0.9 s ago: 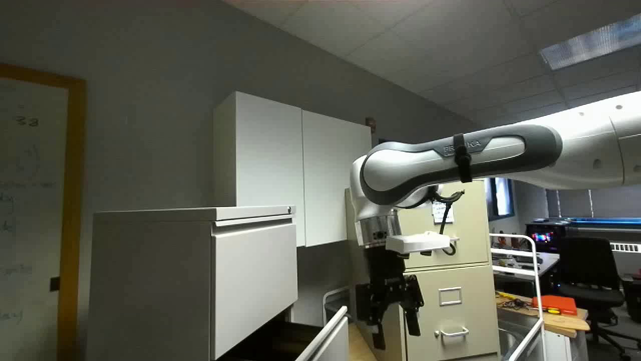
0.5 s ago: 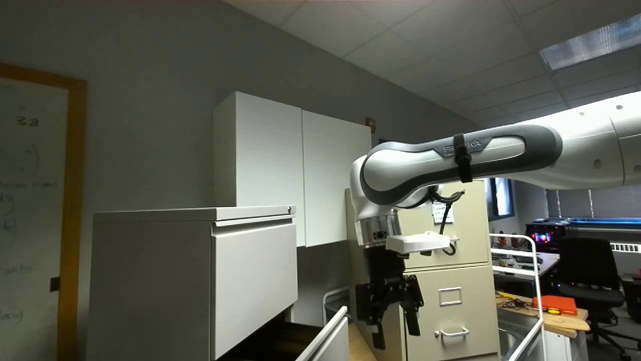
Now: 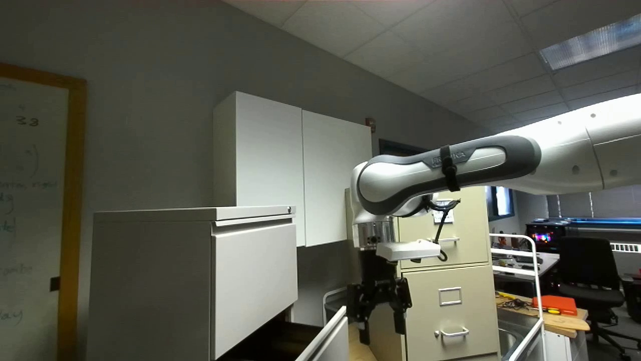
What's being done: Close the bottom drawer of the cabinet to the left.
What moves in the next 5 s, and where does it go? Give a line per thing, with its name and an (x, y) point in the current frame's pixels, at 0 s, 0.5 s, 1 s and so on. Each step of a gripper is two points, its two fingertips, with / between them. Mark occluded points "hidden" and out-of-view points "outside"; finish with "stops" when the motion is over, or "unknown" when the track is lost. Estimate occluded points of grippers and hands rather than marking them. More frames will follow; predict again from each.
light grey cabinet drawer: (309, 344) (309, 344) (308, 344) (300, 345) (284, 344) (275, 343) stops
gripper: (400, 332)/(367, 341) outside outside (312, 349)/(312, 349) (287, 343)/(287, 342) (267, 282)/(267, 281) (269, 277)/(269, 276) (287, 324)/(287, 324) (282, 339)/(281, 339) (260, 318)/(260, 317) (273, 322)/(273, 322)

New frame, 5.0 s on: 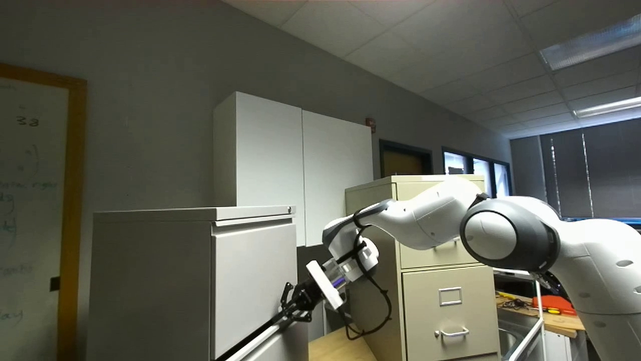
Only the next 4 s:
gripper: (273, 322)/(273, 322) (298, 347)/(298, 347) (285, 342)/(284, 342) (264, 321)/(264, 321) (277, 315)/(277, 315) (292, 321)/(292, 321) (285, 347)/(284, 347) (270, 349)/(270, 349) (265, 351)/(264, 350)

